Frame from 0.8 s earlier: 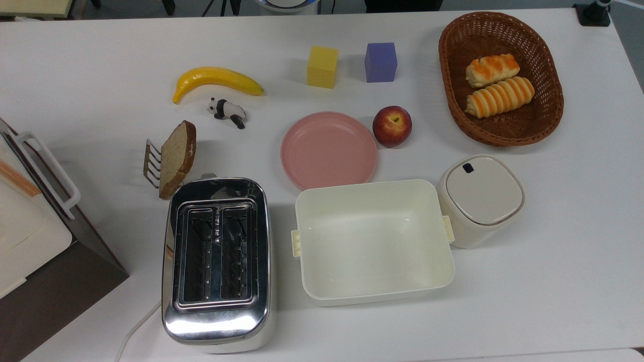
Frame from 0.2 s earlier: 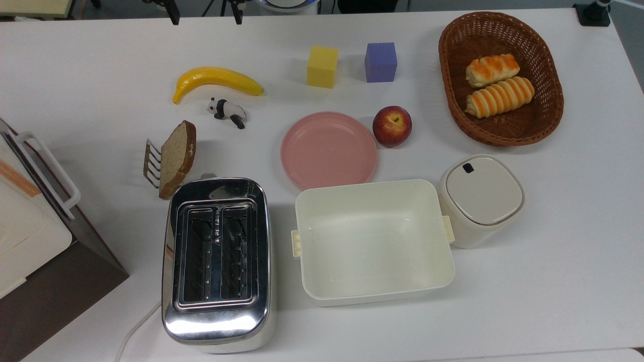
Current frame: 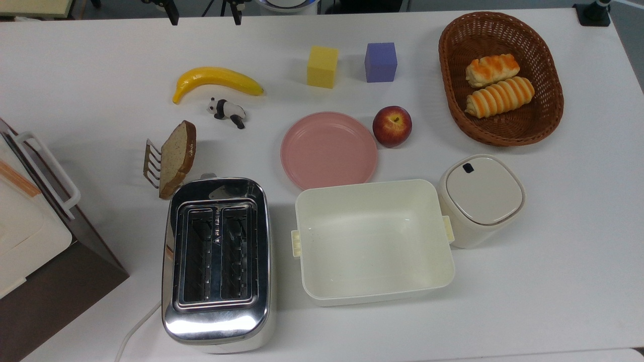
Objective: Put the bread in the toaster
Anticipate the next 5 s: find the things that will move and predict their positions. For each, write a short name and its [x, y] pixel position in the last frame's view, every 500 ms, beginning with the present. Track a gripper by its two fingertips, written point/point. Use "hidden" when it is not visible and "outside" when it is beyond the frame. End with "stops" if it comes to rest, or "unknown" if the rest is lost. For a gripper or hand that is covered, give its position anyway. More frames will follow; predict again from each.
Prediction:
slice of bread: [178, 160] [178, 160] [178, 160] [178, 160] [178, 160] [177, 161] [171, 160] [139, 137] [154, 156] [199, 184] [230, 204]
gripper: [179, 20]/[237, 21] [160, 71]/[216, 76] [168, 111]/[218, 114] [167, 123]/[215, 127] [165, 135]/[212, 138] [185, 140]/[194, 140] [172, 137]/[180, 138] [140, 110]/[146, 111] [141, 112]/[148, 114] [204, 144]/[212, 144] [237, 175]/[244, 175]

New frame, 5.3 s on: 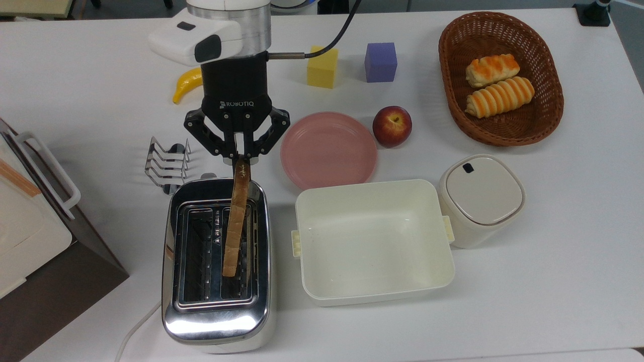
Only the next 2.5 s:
slice of bread: [236, 212] [244, 216] [247, 225] [242, 248] stops
gripper: [238, 179]/[245, 179] [244, 182]/[250, 181] [232, 181]/[261, 181] [215, 175]/[276, 174] [190, 68]/[253, 72] outside

